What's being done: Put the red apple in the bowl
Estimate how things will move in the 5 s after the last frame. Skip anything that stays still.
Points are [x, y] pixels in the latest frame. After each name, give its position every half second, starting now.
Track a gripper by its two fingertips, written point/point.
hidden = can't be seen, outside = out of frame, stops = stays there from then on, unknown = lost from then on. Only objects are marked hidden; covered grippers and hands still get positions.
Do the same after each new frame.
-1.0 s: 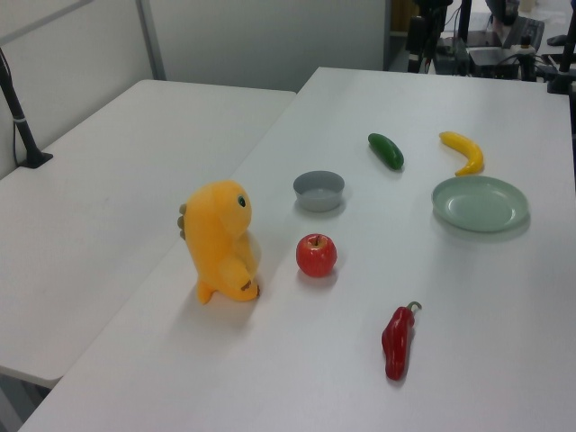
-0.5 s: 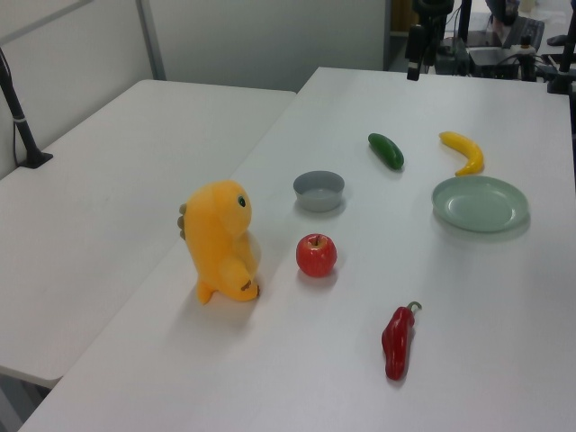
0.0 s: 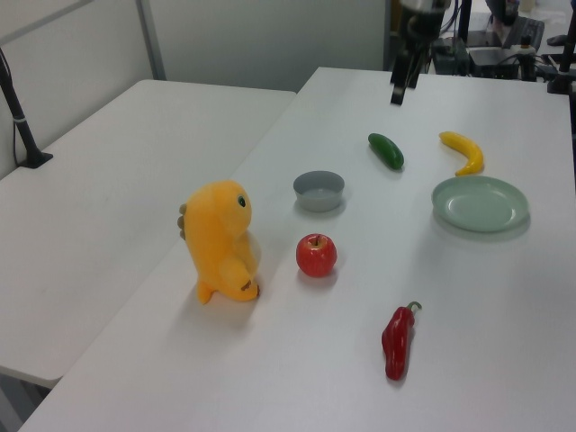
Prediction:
red apple: [317, 256] [317, 256] [317, 256] [317, 256] [316, 256] [311, 256] [310, 252] [309, 246] [306, 237] [303, 203] [302, 163]
gripper: [410, 92]/[397, 107] [379, 142]/[370, 160] [352, 197]/[340, 219] [331, 223]/[321, 247] [323, 232]/[315, 258] [318, 240]/[313, 258] [317, 237]/[313, 254] [317, 231]/[313, 248] [314, 221]/[309, 238] [313, 188]/[306, 204] [314, 150]/[305, 163]

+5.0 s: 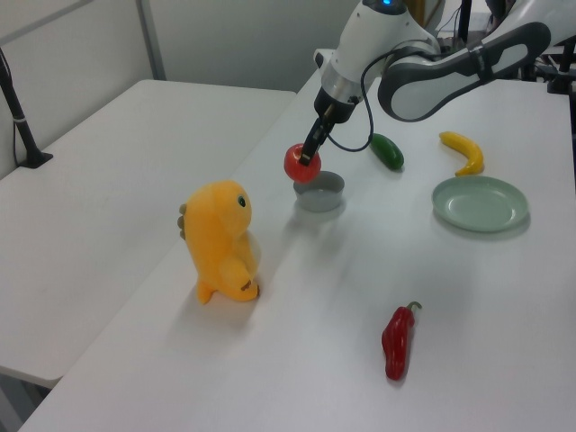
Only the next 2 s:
red apple: [302, 163] [310, 164] [320, 177] [326, 184] [327, 184]
gripper: [314, 150]/[305, 164] [320, 152]/[311, 165] [330, 162]/[318, 180] [346, 141]/[330, 163] [408, 101]/[396, 124]

